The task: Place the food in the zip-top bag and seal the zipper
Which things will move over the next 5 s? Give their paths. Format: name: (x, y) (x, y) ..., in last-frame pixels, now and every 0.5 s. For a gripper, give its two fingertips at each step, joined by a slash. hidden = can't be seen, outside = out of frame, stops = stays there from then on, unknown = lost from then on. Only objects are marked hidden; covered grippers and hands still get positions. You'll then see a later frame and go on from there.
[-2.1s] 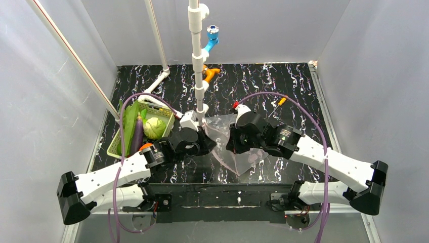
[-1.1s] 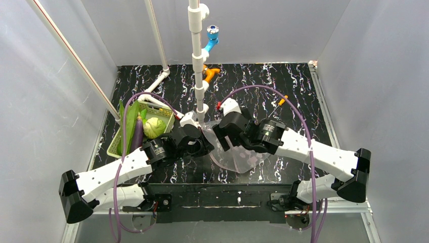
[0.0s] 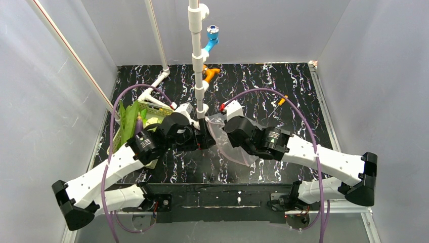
leafy green vegetable: (127, 124) (127, 122) (129, 124) (132, 126) (135, 126) (133, 118) (128, 100) (173, 85) (218, 98) (227, 104) (223, 108)
light green basket: (141, 134) (142, 134) (146, 134) (147, 134) (150, 134) (149, 135) (148, 135) stops
robot's left gripper: (195, 144)/(215, 142) (160, 139)/(183, 139) (116, 127)/(138, 118) (115, 133)/(136, 127) (122, 130)/(138, 127) (130, 131)/(132, 130) (122, 108)/(125, 107) (169, 84)/(170, 84) (223, 112)/(223, 114) (224, 117)/(225, 119) (219, 118)/(220, 119)
robot's right gripper: (232, 131)/(232, 131) (232, 130)/(232, 130) (236, 130)/(236, 130) (238, 135)/(238, 135) (238, 135)/(238, 135) (237, 133)/(237, 133) (228, 131)/(228, 131) (224, 130)/(224, 130) (223, 125)/(223, 125) (226, 123)/(226, 123) (227, 121)/(227, 121)

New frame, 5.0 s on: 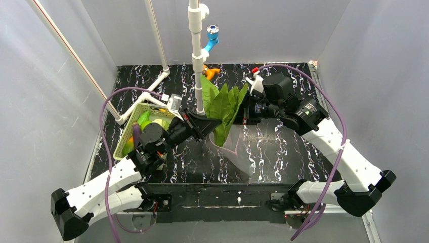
clear zip-top bag: (229, 142) (229, 142) (229, 138) (235, 129) (237, 126) (234, 128) (237, 132) (240, 136) (233, 142) (227, 144) (225, 146)
leafy green vegetable: (223, 108) (220, 106) (223, 102) (229, 121) (233, 135) (235, 136) (240, 138) (245, 143) (236, 148) (231, 151) (231, 153)
robot's left gripper: (219, 118)/(220, 119) (217, 117)/(218, 116) (228, 115)/(229, 115) (221, 123)/(233, 121) (207, 125)/(225, 125) (203, 126)/(221, 127) (234, 132)/(235, 132) (230, 138)/(231, 138) (233, 134)/(234, 134) (224, 133)/(224, 133) (222, 133)/(223, 133)
robot's right gripper: (227, 121)/(227, 121) (228, 120)/(228, 120) (233, 114)/(233, 114) (234, 111)/(234, 111) (235, 112)/(235, 112) (235, 116)/(235, 116) (245, 116)/(245, 116) (243, 123)/(243, 123) (236, 119)/(244, 115) (244, 154)/(251, 136) (237, 141)/(237, 141)

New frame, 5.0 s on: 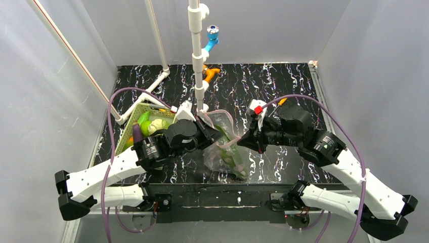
clear zip-top bag: (225, 146) (230, 142) (230, 143) (227, 137) (223, 133) (225, 149) (227, 150) (229, 150) (232, 142) (238, 129) (241, 129)
leafy green vegetable: (231, 153) (233, 150) (234, 153) (228, 152) (224, 145) (229, 159) (230, 162) (233, 163) (235, 152) (238, 130) (238, 130)
robot's left gripper: (222, 133)/(223, 133) (231, 122)/(231, 121) (232, 116)/(232, 115) (214, 135)/(215, 135) (218, 130)/(219, 130) (210, 141)/(210, 141) (219, 138)/(220, 138) (222, 140)/(223, 140) (219, 140)/(225, 138) (182, 132)/(200, 131) (140, 142)/(165, 140)
robot's right gripper: (237, 141)/(237, 141) (248, 123)/(248, 123) (248, 116)/(248, 116) (237, 139)/(237, 139) (239, 131)/(239, 131) (222, 120)/(236, 110) (215, 121)/(229, 113) (225, 127)/(235, 121) (236, 115)/(236, 115) (243, 110)/(243, 110) (247, 110)/(247, 110)

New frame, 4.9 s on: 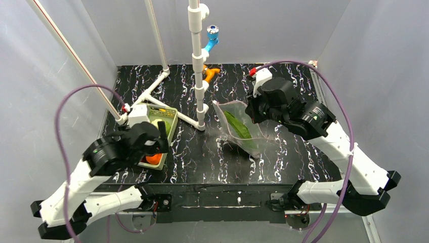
leafy green vegetable: (239, 128) (235, 132) (238, 128) (237, 132) (237, 131) (236, 131) (237, 132) (237, 134) (238, 136) (233, 134) (231, 131)
orange fruit: (154, 156) (154, 156) (154, 156) (155, 154) (156, 145) (170, 122) (202, 117) (235, 121) (235, 125) (243, 151) (244, 149)
robot's left gripper: (142, 142)/(167, 140) (139, 151)/(162, 148) (143, 155)/(160, 152) (145, 154)/(161, 150) (148, 148)/(159, 146) (168, 118)/(176, 116) (220, 127)/(225, 127) (226, 119)/(234, 122) (226, 122)/(233, 125) (221, 119)/(238, 125) (197, 118)/(214, 123)

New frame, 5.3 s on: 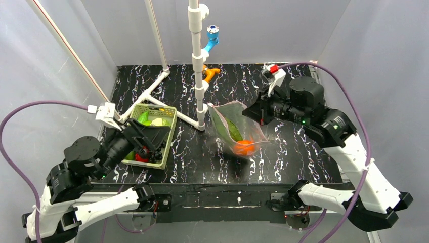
clear zip-top bag: (238, 129) (240, 125) (237, 132) (237, 134) (239, 134) (239, 134) (237, 134) (236, 136) (236, 137) (234, 139) (235, 141)
leafy green vegetable: (229, 129) (233, 126) (234, 134) (236, 137) (238, 136) (238, 136) (234, 136) (232, 138) (233, 139) (236, 141) (235, 144)
orange fruit: (244, 148) (248, 143) (248, 150) (251, 152) (253, 150) (253, 152) (248, 153) (244, 156) (244, 157) (243, 158) (241, 160)
pale green cabbage: (160, 129) (160, 129) (160, 129) (160, 129) (160, 129) (159, 128) (173, 111) (212, 115) (230, 125) (227, 128) (231, 126)
robot's left gripper: (155, 125)/(172, 126) (160, 136)/(184, 134) (151, 136)/(173, 129) (143, 124)/(164, 116) (149, 130)/(168, 121) (155, 128)/(160, 126) (160, 104)/(166, 104) (209, 110)/(210, 117) (227, 117)/(228, 124) (221, 121)/(223, 128) (229, 120)/(231, 126)
robot's right gripper: (242, 111)/(242, 111) (241, 104)/(241, 104) (240, 121)/(240, 121) (242, 117)/(242, 117) (242, 117)/(242, 117) (242, 117)/(242, 117) (240, 116)/(240, 116) (237, 118)/(237, 118) (237, 119)/(237, 119) (237, 120)/(237, 120) (241, 120)/(241, 120)

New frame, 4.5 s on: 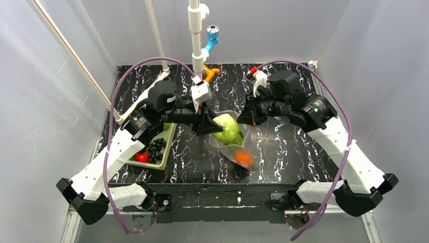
orange fruit: (243, 158) (241, 161) (248, 162) (243, 164) (237, 167) (245, 161) (247, 162) stops
pale green cabbage: (227, 128) (231, 127) (239, 141) (235, 143) (230, 144) (230, 145) (232, 144) (232, 145) (232, 146) (232, 146) (234, 144)
robot's left gripper: (221, 121)/(223, 128) (229, 119)/(231, 126) (236, 132)/(236, 140) (226, 125)/(229, 132) (216, 111)/(228, 130) (194, 102)/(212, 117) (154, 126)/(178, 128) (131, 135)/(152, 129) (139, 136)/(154, 135) (142, 138)/(152, 138) (134, 133)/(145, 132)

